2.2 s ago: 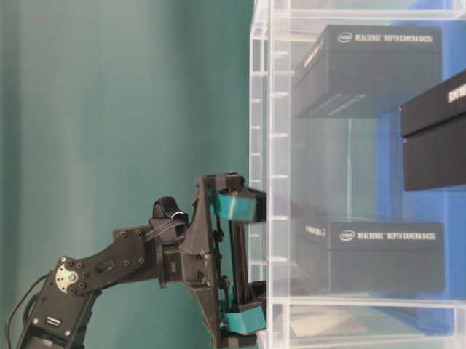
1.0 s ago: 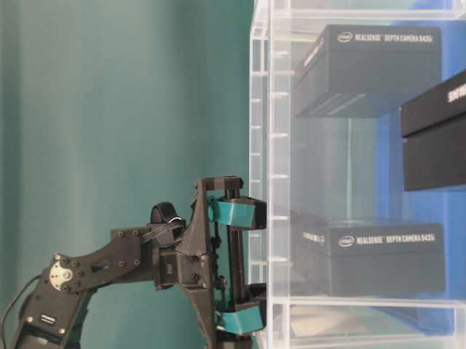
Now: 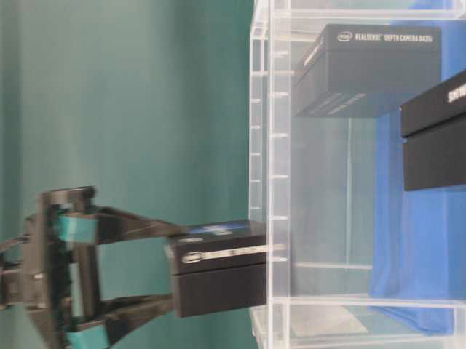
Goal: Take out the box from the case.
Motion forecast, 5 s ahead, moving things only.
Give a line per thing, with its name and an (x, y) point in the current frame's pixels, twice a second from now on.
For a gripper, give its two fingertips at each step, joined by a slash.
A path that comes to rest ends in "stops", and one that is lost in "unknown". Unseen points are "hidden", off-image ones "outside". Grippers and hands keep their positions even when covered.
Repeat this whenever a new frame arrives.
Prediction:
black RealSense camera box: (229, 268) (164, 272) (153, 272) (154, 272) (154, 272) (152, 286) (139, 325) (149, 344) (205, 345) (300, 344) (394, 342)
robot's left gripper: (182, 285)/(176, 232) (128, 289)/(121, 235) (123, 289)/(115, 235) (123, 289)/(116, 235) (124, 289)/(116, 235) (122, 299)/(115, 241) outside/(82, 286) outside/(45, 342) outside outside outside

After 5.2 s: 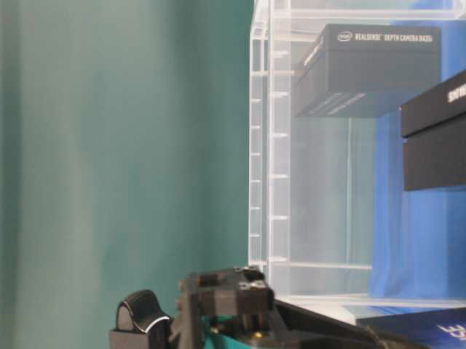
black RealSense camera box: (430, 342) (447, 339) stops
robot's left gripper: outside outside/(419, 327) outside/(422, 324) outside/(307, 312) outside/(202, 299) outside outside outside outside outside outside

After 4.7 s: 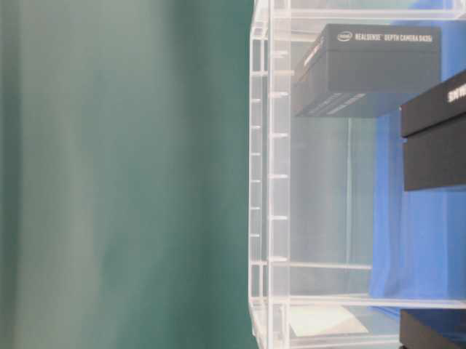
robot's right gripper: outside outside (217, 101)/(227, 23) (216, 118)/(227, 41) (217, 118)/(226, 41) (216, 118)/(226, 41) (221, 119)/(230, 41) (237, 119)/(246, 41) (271, 118)/(283, 40) (300, 122)/(308, 44) (321, 125)/(327, 47)

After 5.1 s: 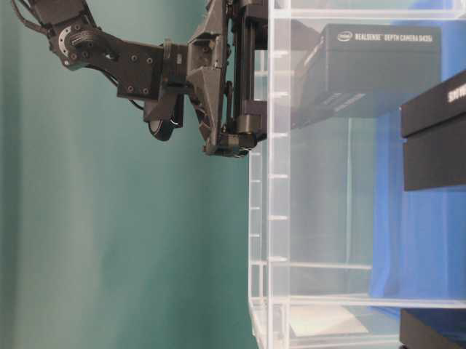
black RealSense camera box: (368, 71) (368, 70) (368, 70) (363, 68) (311, 61) (266, 56) (222, 51) (177, 46) stops
robot's right gripper: (321, 125)/(327, 47) (321, 114)/(326, 57) (321, 114)/(327, 57) (309, 109)/(313, 52) (259, 99)/(263, 41) (207, 87)/(212, 28) (163, 87)/(167, 27) (135, 84)/(140, 24) stops

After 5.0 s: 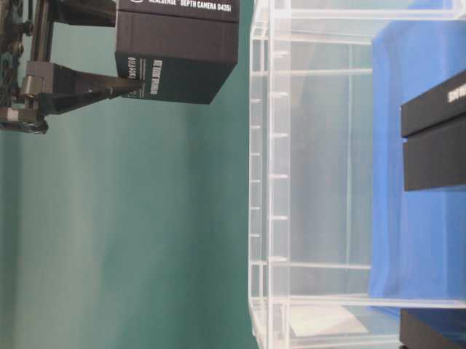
black RealSense camera box: (175, 46) (173, 45) (153, 26) (133, 7) (161, 2) (230, 0) (328, 0) (425, 0) (436, 1) (444, 1) (444, 1)
robot's right gripper: (133, 84)/(138, 24) (130, 85)/(135, 23) (114, 51)/outside (68, 10)/outside (73, 2)/outside outside outside outside outside outside (364, 2)/outside

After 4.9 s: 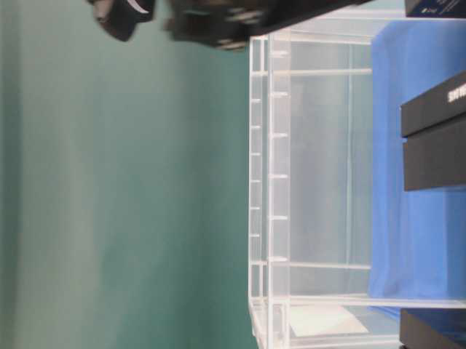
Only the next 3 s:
robot's right gripper: outside (198, 6)/outside outside outside outside outside outside

